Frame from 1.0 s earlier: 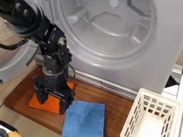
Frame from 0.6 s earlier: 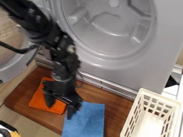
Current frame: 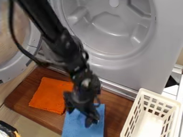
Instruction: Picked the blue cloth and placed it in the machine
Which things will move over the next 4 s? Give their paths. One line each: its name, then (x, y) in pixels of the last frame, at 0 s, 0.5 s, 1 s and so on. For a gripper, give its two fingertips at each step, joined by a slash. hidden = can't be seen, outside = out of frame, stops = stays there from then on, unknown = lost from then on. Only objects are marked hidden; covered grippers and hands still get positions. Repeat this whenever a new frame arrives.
blue cloth: (84, 122) (85, 121) (85, 118) (85, 105) (85, 92) (95, 72) (105, 53) (106, 45) (105, 46)
black robot gripper: (69, 114)/(87, 127) (75, 120)/(90, 131) (79, 120)/(87, 126) (78, 107)/(85, 111) (78, 94)/(83, 96) (89, 75)/(95, 77) (100, 55)/(106, 59) (99, 47)/(110, 52) (93, 48)/(110, 55)

